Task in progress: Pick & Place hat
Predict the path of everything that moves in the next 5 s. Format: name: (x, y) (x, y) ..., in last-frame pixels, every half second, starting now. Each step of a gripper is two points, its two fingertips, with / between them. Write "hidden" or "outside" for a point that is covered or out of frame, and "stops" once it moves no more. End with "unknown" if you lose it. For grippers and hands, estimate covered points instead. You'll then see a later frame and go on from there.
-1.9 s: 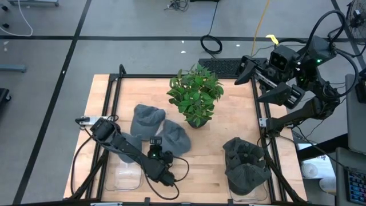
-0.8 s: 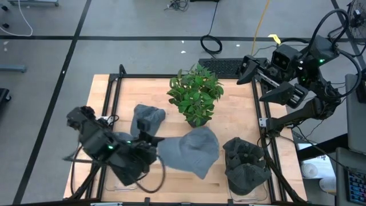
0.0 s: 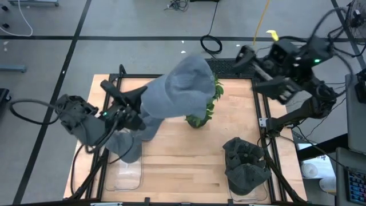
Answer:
blue-grey baseball cap: (180, 90) (173, 51) (188, 34) (200, 25) (205, 27) (211, 29) (219, 33) (231, 39) (227, 57) (212, 83) (200, 105)
robot's left gripper: (147, 87)/(148, 87) (144, 58)/(144, 58) (152, 32)/(153, 32) (170, 26)/(170, 26) (164, 15)/(164, 15) (171, 23)/(172, 24) (179, 32)/(179, 32) (170, 38)/(176, 45) (166, 63)/(178, 77) (172, 83)/(176, 102) (157, 85)/(155, 104)
robot's right gripper: (255, 87)/(235, 71) (249, 83)/(236, 56) (227, 50)/(217, 37) (211, 62)/(202, 52) (201, 74)/(198, 62) (205, 58)/(206, 46) (206, 53)/(206, 51) (230, 50)/(230, 50) (222, 84)/(222, 84) (216, 103)/(216, 103) (211, 129)/(211, 129)

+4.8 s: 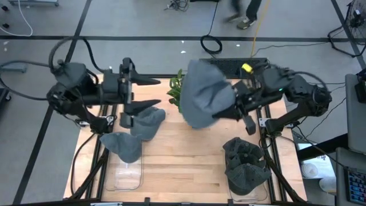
blue-grey baseball cap: (206, 94) (191, 122) (176, 149) (178, 153) (180, 154) (178, 157) (177, 160) (165, 152) (152, 144) (139, 136) (136, 149)
robot's left gripper: (162, 82)/(162, 100) (158, 89)/(156, 109) (167, 113)/(165, 131) (180, 133)/(178, 149) (181, 132)/(182, 145) (178, 143)/(178, 144) (166, 144)/(166, 144) (153, 127)/(153, 127) (143, 127)/(143, 127) (136, 141)/(136, 141) (144, 165)/(144, 165)
robot's right gripper: (212, 114)/(212, 114) (201, 147)/(201, 147) (188, 162)/(188, 162) (188, 167)/(188, 167) (192, 168)/(192, 168) (192, 168)/(192, 168) (194, 176)/(193, 174) (220, 183)/(213, 177) (242, 173)/(231, 166) (234, 163)/(225, 156) (226, 155)/(219, 148)

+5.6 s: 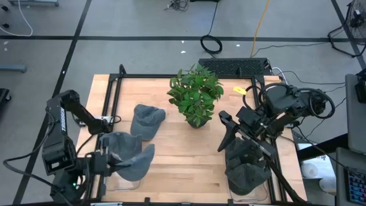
blue-grey baseball cap: (133, 164) (126, 159) (124, 157) (126, 156) (124, 156) stops
robot's left gripper: (132, 165)/(132, 165) (121, 160)/(121, 160) (120, 159)/(120, 159) (121, 154)/(120, 158) (120, 144)/(118, 155) (122, 158)/(121, 167) (120, 155)/(120, 159) (120, 144)/(121, 148) (126, 138)/(127, 141) (135, 111)/(138, 119) (144, 98)/(148, 105)
robot's right gripper: (229, 158)/(221, 151) (229, 158)/(221, 151) (225, 153)/(218, 146) (225, 150)/(218, 143) (225, 151)/(218, 144) (228, 155)/(220, 148) (230, 157)/(221, 150) (230, 158)/(222, 151) (237, 163)/(228, 157) (246, 169)/(236, 163) (206, 119)/(205, 109)

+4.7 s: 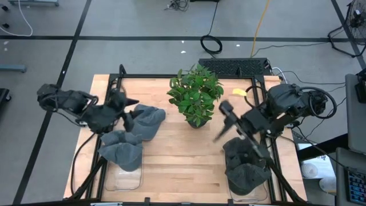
blue-grey baseball cap: (147, 121) (147, 121) (147, 121) (147, 121) (146, 121) (145, 121) (143, 117) (141, 99) (144, 83) (148, 64) (162, 65)
robot's left gripper: (139, 101)/(144, 110) (141, 94)/(145, 100) (138, 94)/(143, 103) (137, 99)/(142, 108) (138, 105)/(143, 113) (138, 109)/(139, 111) (138, 106)/(138, 106) (141, 91)/(141, 91) (138, 73)/(138, 73) (135, 53)/(135, 53) (138, 43)/(138, 43)
robot's right gripper: (225, 153)/(218, 144) (204, 97)/(206, 88) (201, 100)/(202, 87) (196, 100)/(198, 87) (196, 103)/(197, 90) (195, 101)/(196, 87) (197, 97)/(199, 86) (202, 92)/(204, 80) (202, 96)/(203, 84) (202, 96)/(203, 83) (201, 92)/(202, 78)

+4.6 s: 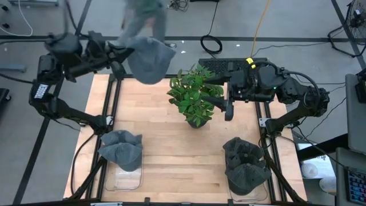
blue-grey baseball cap: (149, 60) (166, 66) (182, 72) (190, 76) (194, 80) (198, 101) (193, 129) (187, 145) (187, 148) (188, 150) (185, 154)
robot's left gripper: (134, 48)/(134, 48) (141, 45)/(141, 45) (160, 55)/(160, 55) (170, 55)/(170, 55) (170, 72)/(171, 76) (157, 72)/(160, 88) (157, 89)/(157, 110) (168, 123)/(164, 141) (179, 134)/(177, 151) (182, 137)/(180, 147) (179, 148)/(178, 150)
robot's right gripper: (202, 96)/(204, 82) (199, 93)/(201, 78) (195, 98)/(197, 83) (195, 96)/(195, 89) (200, 98)/(200, 98) (212, 109)/(212, 109) (212, 144)/(212, 144) (203, 154)/(203, 154) (203, 155)/(203, 155) stops

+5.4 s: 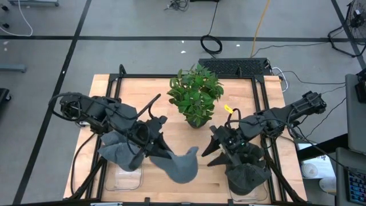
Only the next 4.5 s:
blue-grey baseball cap: (174, 164) (161, 158) (136, 158) (124, 163) (120, 170) (120, 173) stops
robot's left gripper: (173, 156)/(173, 157) (160, 156)/(159, 157) (136, 156)/(136, 157) (123, 162)/(123, 163) (120, 169)/(121, 170) (125, 172)/(125, 173) (127, 164)/(128, 172) (127, 165)/(128, 179) (134, 165)/(133, 174) (117, 105)/(117, 109)
robot's right gripper: (208, 164)/(203, 156) (236, 157)/(223, 146) (255, 122)/(244, 110) (262, 116)/(251, 104) (260, 117)/(249, 106) (259, 118)/(248, 106) (257, 119)/(247, 107) (254, 122)/(244, 110) (254, 122)/(244, 110) (275, 111)/(264, 97)

